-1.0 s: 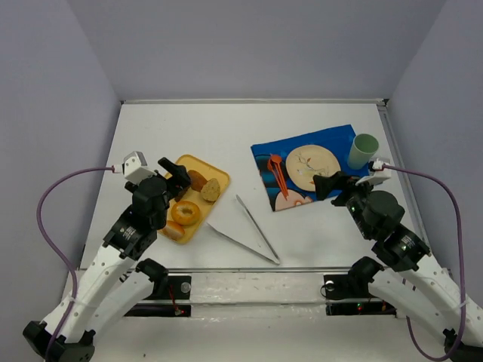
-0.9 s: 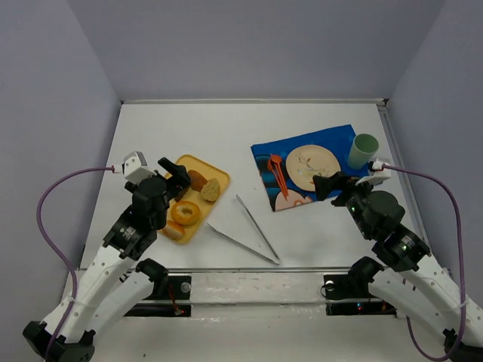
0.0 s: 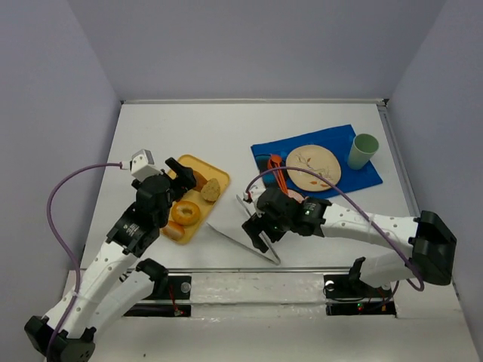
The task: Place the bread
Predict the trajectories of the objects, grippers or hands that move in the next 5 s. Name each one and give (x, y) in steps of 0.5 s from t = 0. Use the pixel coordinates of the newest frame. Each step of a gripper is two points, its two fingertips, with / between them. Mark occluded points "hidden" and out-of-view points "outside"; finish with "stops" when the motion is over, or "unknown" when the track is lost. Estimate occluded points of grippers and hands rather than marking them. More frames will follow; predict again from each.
metal tongs: (247, 234) (247, 234) (247, 232) (250, 221) (246, 211) (225, 202) (223, 197) (241, 188) (315, 177) (312, 176) (285, 178)
robot's right gripper: (254, 246)/(270, 228) (257, 259)/(273, 241) (244, 246)/(261, 231) (254, 232)/(260, 228) (243, 220)/(254, 211) (224, 212)/(236, 200) (225, 207)/(234, 198) (239, 192)/(244, 188) (314, 180)/(320, 180) (310, 185)/(325, 183) (278, 169)/(289, 165)

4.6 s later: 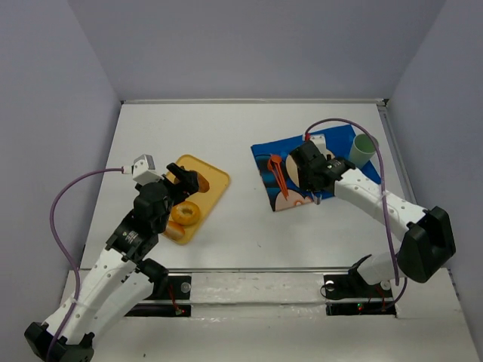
metal tongs: (312, 175) (281, 178) (250, 181) (222, 185) (221, 186) (234, 178) (260, 167) (283, 171) (306, 175) (256, 206) (256, 223)
brown croissant: (198, 182) (198, 182) (198, 182) (198, 182) (200, 180) (215, 165) (235, 146) hidden hidden (306, 168) (306, 168)
robot's right gripper: (309, 183)/(323, 182) (270, 170)/(281, 166) (221, 185)/(232, 175) (217, 193)/(227, 181) (218, 195)/(225, 185) (227, 187)/(232, 181) (292, 166)/(300, 165) (306, 179)/(318, 181) (303, 177)/(316, 177) (254, 212)/(264, 203) (254, 228)/(271, 212)

